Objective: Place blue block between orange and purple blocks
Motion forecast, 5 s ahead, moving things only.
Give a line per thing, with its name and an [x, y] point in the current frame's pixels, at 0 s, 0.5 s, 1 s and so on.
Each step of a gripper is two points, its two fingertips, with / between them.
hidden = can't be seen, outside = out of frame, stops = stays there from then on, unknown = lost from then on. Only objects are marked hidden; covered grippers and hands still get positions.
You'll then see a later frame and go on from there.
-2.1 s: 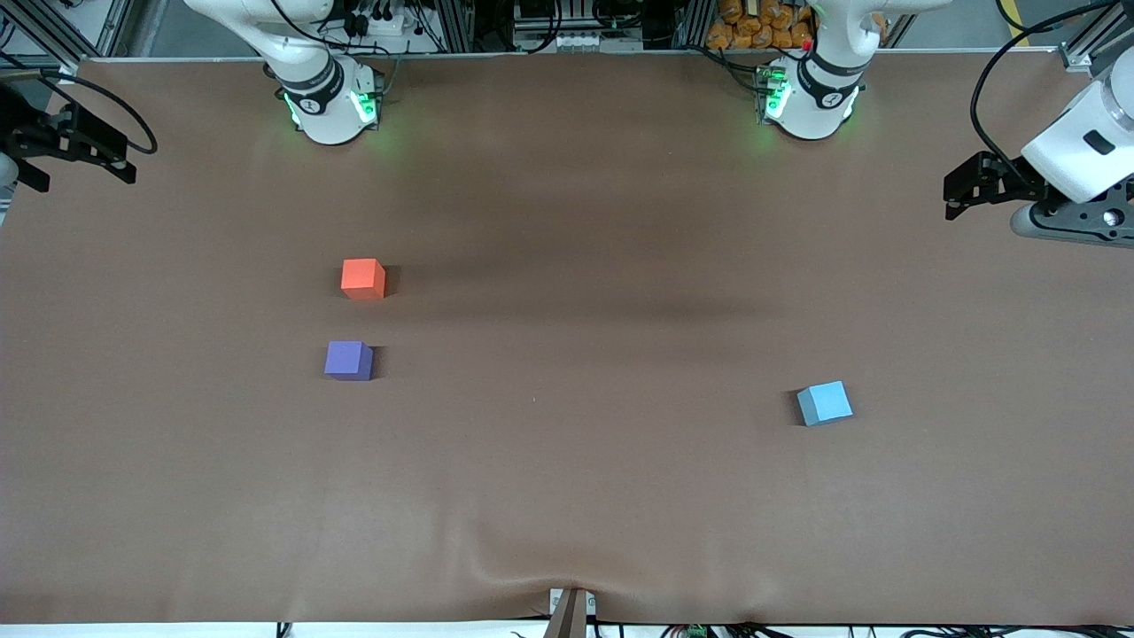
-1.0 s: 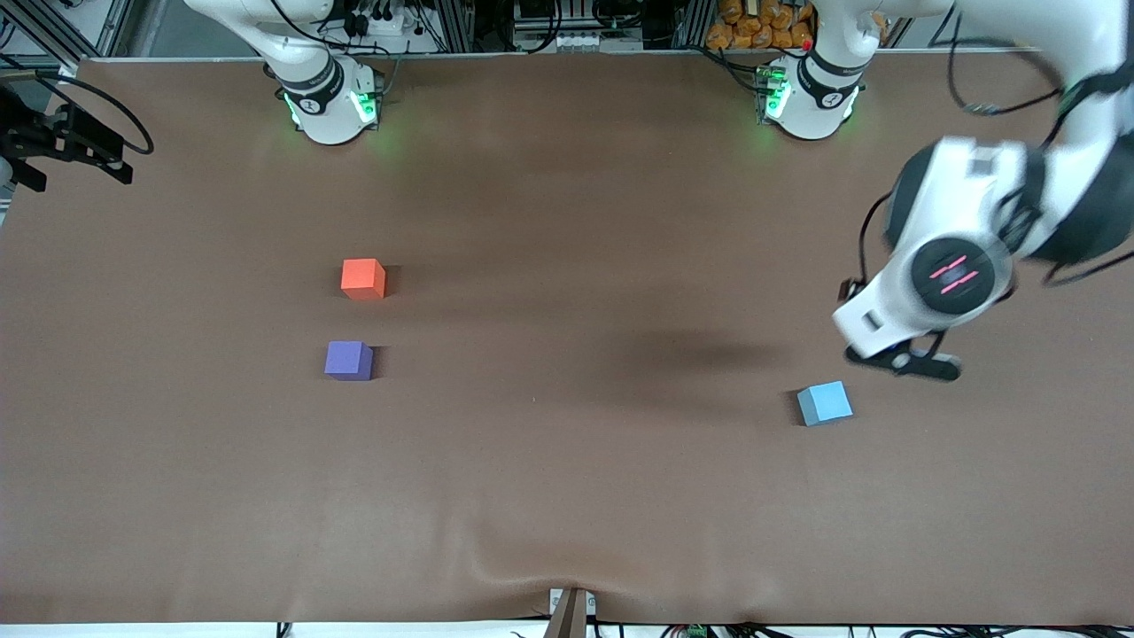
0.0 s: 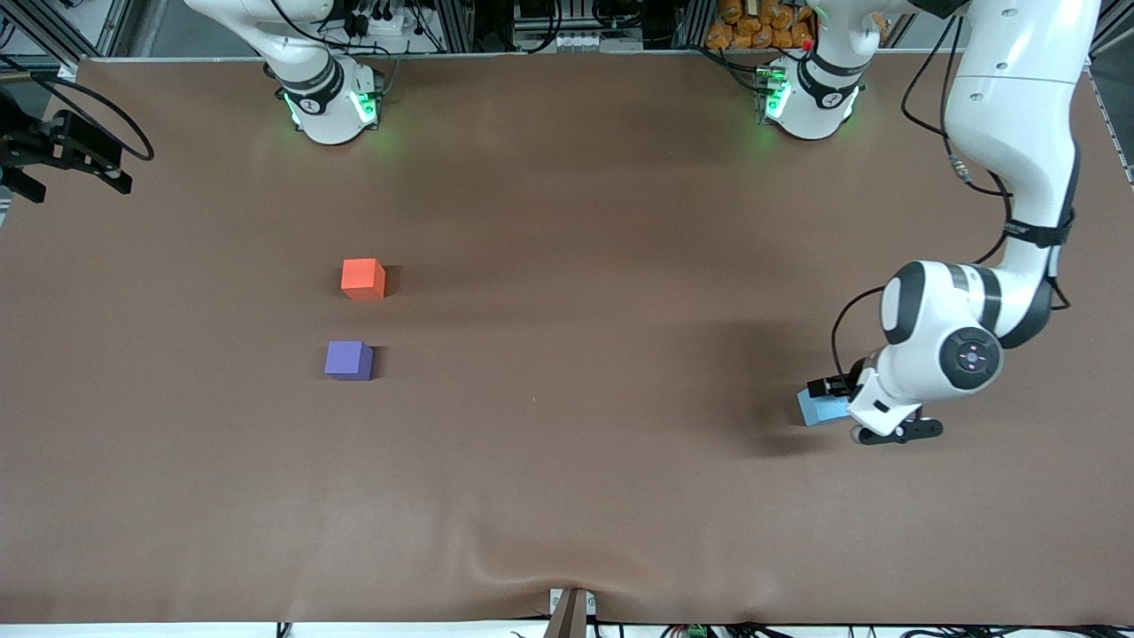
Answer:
light blue block: [824, 402] [805, 404] [786, 406] [704, 371] [584, 304] [546, 276] hidden [537, 287] stops
robot's left gripper: [817, 391]/[865, 384] [807, 395]/[854, 389] [810, 400]/[841, 398] [688, 362]/[717, 365] [554, 266]/[581, 264] [519, 272]/[556, 268] [532, 300]/[581, 293] [664, 348]/[720, 347] [809, 420]/[866, 431] [817, 424]/[870, 438] [811, 386]/[863, 400]
robot's right gripper: [47, 195]/[127, 187] [49, 196]/[128, 188] [43, 196]/[121, 189] [44, 197]/[122, 189] [45, 197]/[123, 190] [48, 198]/[126, 190] [48, 202]/[126, 194] [135, 257]/[204, 243] [289, 306]/[346, 287] [434, 293]/[487, 284] [497, 291]/[544, 283]

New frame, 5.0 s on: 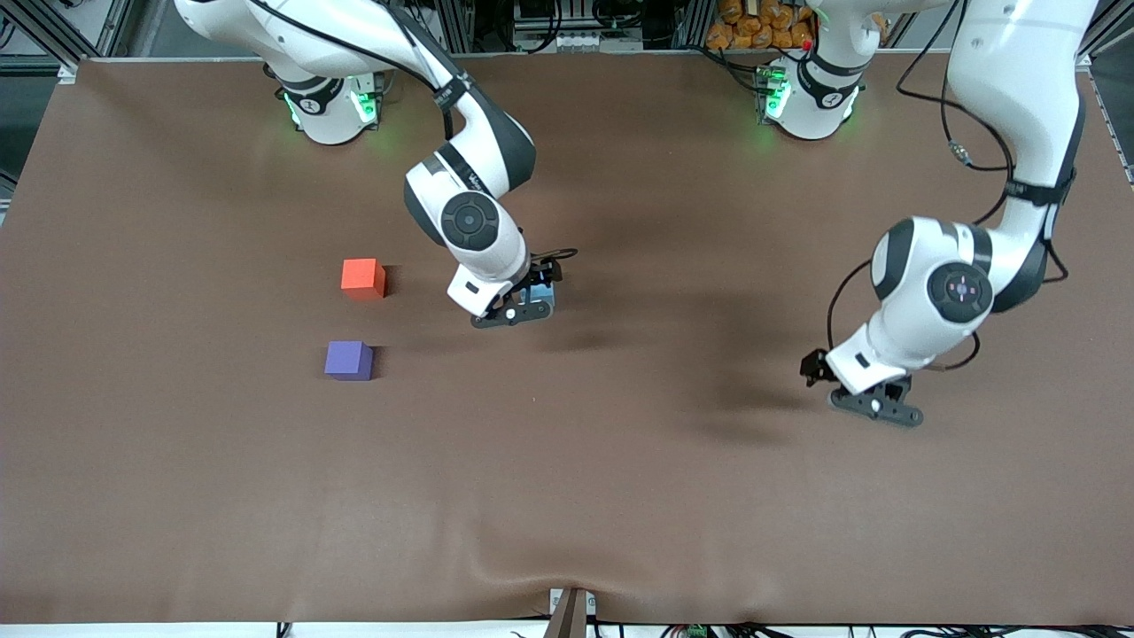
light blue block: [537, 287] [537, 287] [529, 293] [490, 308] [356, 335] [352, 329] [347, 323] [346, 320] [355, 323] stops
robot's left gripper: [811, 384]/[863, 397] [827, 311]/[886, 321] [916, 243]/[992, 245] [936, 230]/[1014, 229] [947, 217]/[1028, 216] [960, 214]/[1039, 212] [968, 203]/[1050, 207] [975, 176]/[1060, 181] [978, 181]/[1062, 190] [968, 190]/[1049, 194] [965, 191]/[1046, 194]
robot's right gripper: [498, 291]/[545, 283] [516, 286]/[561, 279] [520, 289]/[556, 283] [475, 299]/[505, 296] [335, 328]/[366, 327] [316, 318]/[344, 319] [324, 313]/[351, 313] [330, 314]/[357, 314] [340, 318]/[367, 317] stops

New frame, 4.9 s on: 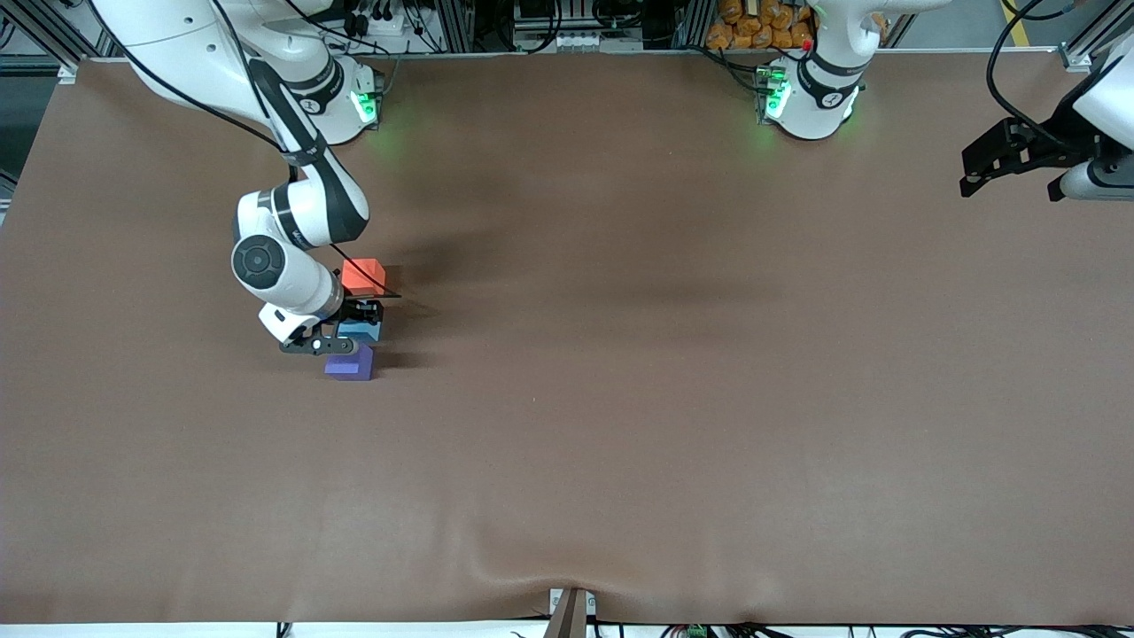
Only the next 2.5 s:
robot's right gripper: [344, 320]/[371, 320] [321, 313]/[367, 316] [232, 327]/[289, 332] [79, 291]/[142, 303] [55, 231]/[126, 240] [91, 205]/[163, 212]

